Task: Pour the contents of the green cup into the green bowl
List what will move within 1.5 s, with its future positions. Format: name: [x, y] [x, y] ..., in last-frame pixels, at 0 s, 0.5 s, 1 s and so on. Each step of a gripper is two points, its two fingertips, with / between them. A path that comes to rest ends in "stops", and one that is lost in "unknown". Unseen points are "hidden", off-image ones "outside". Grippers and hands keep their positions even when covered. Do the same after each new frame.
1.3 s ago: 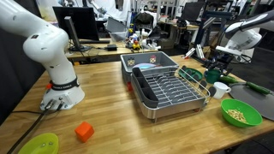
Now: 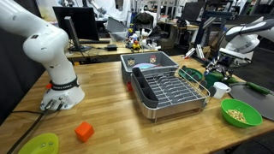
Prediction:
gripper: [221, 83]/[207, 76] [221, 81]/[207, 75] [227, 74]/[212, 68] [227, 75]/[212, 69]

